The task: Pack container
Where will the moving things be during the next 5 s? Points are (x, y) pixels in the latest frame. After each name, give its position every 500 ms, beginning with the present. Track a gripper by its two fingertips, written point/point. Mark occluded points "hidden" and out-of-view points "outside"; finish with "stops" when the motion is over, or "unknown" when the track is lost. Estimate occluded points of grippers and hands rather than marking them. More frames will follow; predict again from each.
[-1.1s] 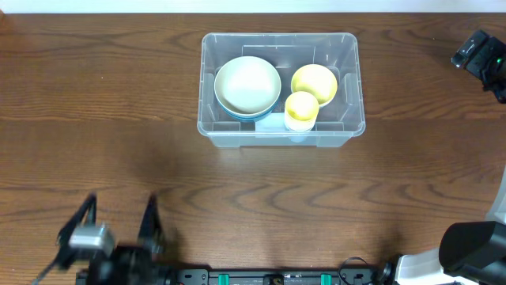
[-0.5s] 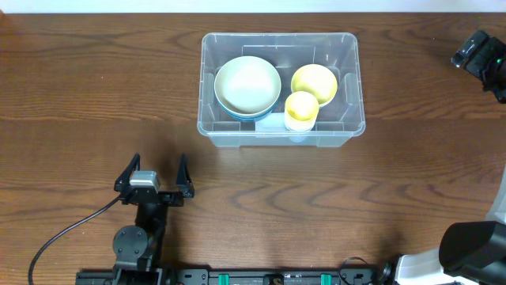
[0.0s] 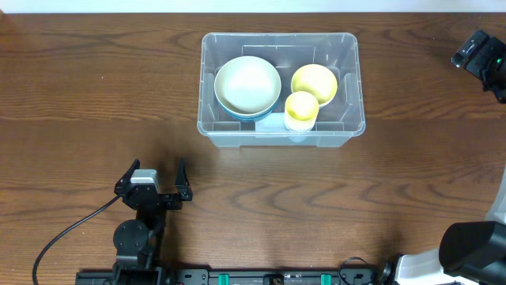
robot's right gripper: (464, 55)/(502, 83) (464, 55)/(502, 83) (441, 48)/(481, 72) (390, 87)/(445, 89) (411, 122)/(464, 121) (393, 149)/(438, 149) (370, 157)/(411, 160) stops

